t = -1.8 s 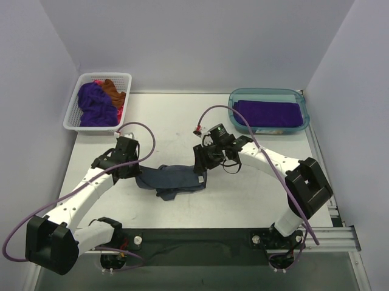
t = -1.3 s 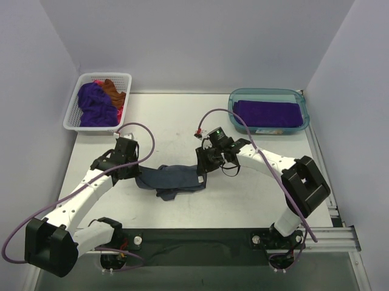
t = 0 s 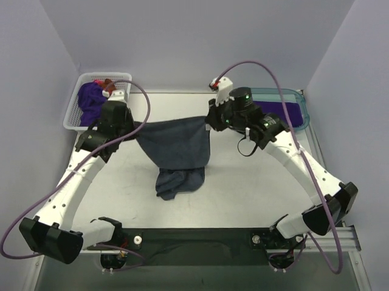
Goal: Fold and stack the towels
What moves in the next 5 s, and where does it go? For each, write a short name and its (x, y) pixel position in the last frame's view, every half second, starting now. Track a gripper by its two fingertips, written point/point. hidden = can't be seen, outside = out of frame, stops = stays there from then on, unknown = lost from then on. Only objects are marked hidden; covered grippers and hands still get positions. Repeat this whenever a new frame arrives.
dark blue-grey towel: (177, 152) (168, 108) (167, 118) (179, 141) (182, 163) (179, 169) (179, 169) (179, 169) (179, 169) (181, 172) (185, 180)
robot's left gripper: (133, 130)/(134, 130) (108, 59)/(108, 59) (83, 80)/(83, 80) (118, 58)/(119, 58) (149, 107)/(156, 107) (133, 104)/(152, 100) (147, 169)/(164, 167) (143, 192)/(159, 189) (143, 194)/(160, 191) (149, 165)/(163, 162) (156, 180)/(171, 178)
robot's right gripper: (204, 117)/(204, 117) (230, 59)/(230, 59) (256, 73)/(256, 73) (239, 50)/(239, 50) (216, 92)/(220, 90) (218, 95)/(229, 92) (210, 167)/(212, 166) (212, 195)/(214, 194) (220, 202)/(226, 200) (192, 165)/(197, 162) (209, 189)/(215, 186)

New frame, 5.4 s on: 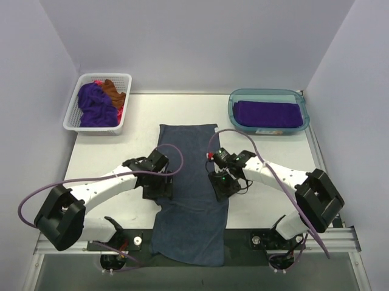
robot's left gripper: (156, 199)/(172, 197) (163, 153)/(175, 152) (158, 169)/(170, 168) (148, 153)/(165, 150) (146, 144)/(157, 142) (146, 143)/(156, 141) (146, 143)/(156, 142) (146, 143)/(156, 142) (143, 142)/(153, 140) (144, 135)/(153, 133) (148, 137)/(154, 136)
robot's right gripper: (217, 198)/(223, 195) (208, 156)/(213, 155) (211, 171)/(216, 170) (208, 144)/(214, 143) (209, 132)/(214, 130) (208, 133)/(213, 132) (207, 134)/(212, 133) (210, 134)/(210, 134) stops

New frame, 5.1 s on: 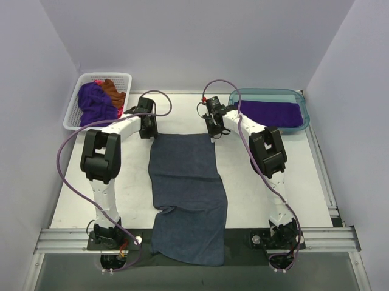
robot's left gripper: (149, 138)/(156, 137) (150, 137)/(157, 136) (152, 134)/(158, 134) (149, 135)/(157, 135) (144, 141)/(151, 140) (148, 141)/(152, 140) (150, 140)/(151, 140) (150, 148)/(150, 147) (143, 151)/(154, 149) (144, 144)/(154, 142) (145, 142)/(156, 140)

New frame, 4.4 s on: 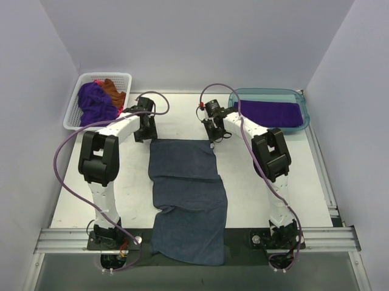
dark blue-grey towel: (188, 201) (188, 201) (188, 201) (187, 198) (185, 184) (184, 159) (183, 157) (183, 168) (183, 176) (184, 172) (187, 161)
robot's left gripper: (142, 142)/(153, 140) (144, 144)/(155, 143) (152, 140)/(157, 139) (155, 139)/(156, 139) (148, 121)/(149, 121) (148, 88)/(148, 88) (148, 95)/(148, 94) (138, 121)/(139, 121) (145, 176)/(145, 176) (151, 179)/(151, 179) (153, 165)/(154, 165)
robot's right gripper: (210, 139)/(210, 139) (210, 139)/(210, 139) (210, 140)/(210, 140) (210, 139)/(210, 139) (211, 110)/(211, 110) (217, 82)/(217, 82) (218, 91)/(218, 91) (215, 111)/(215, 111) (218, 169)/(218, 169) (215, 173)/(215, 173) (219, 152)/(219, 152)

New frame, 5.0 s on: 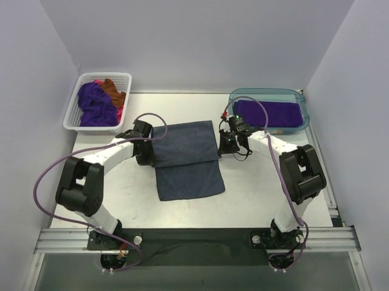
dark blue-grey towel: (187, 161) (187, 167) (187, 172) (187, 173) (187, 174) (187, 178) (187, 181) (187, 181) (189, 185) (189, 186) (189, 178)
robot's left gripper: (153, 164)/(153, 164) (149, 154)/(149, 154) (152, 194)/(152, 194) (152, 196)/(152, 196) (152, 179)/(152, 178) (152, 204)/(153, 203) (152, 205)/(153, 205) (151, 201)/(152, 201) (149, 204)/(153, 203) (140, 204)/(157, 198) (150, 166)/(162, 162)
robot's right gripper: (219, 152)/(219, 152) (224, 141)/(224, 141) (226, 181)/(226, 181) (225, 181)/(225, 181) (224, 159)/(224, 159) (228, 182)/(228, 182) (228, 190)/(228, 190) (226, 182)/(226, 182) (227, 203)/(228, 203) (221, 210)/(227, 208) (214, 164)/(218, 163)

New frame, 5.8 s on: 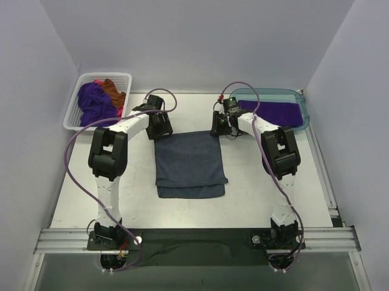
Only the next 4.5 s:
dark blue-grey towel: (190, 165) (189, 165) (188, 164) (189, 167) (189, 167) (189, 167) (189, 168) (189, 166) (189, 161) (188, 156)
robot's left gripper: (158, 139)/(171, 134) (136, 140)/(156, 134) (117, 173)/(137, 168) (117, 172)/(138, 167) (117, 172)/(138, 167) (132, 181)/(150, 174) (156, 167)/(168, 164) (159, 155)/(170, 153) (155, 153)/(172, 148) (151, 170)/(166, 163)
robot's right gripper: (211, 133)/(215, 133) (195, 152)/(206, 146) (185, 186)/(194, 176) (184, 203)/(192, 190) (187, 216)/(193, 203) (203, 182)/(216, 173) (218, 167)/(223, 166) (208, 157)/(211, 157) (212, 151)/(218, 151) (218, 171)/(230, 176)

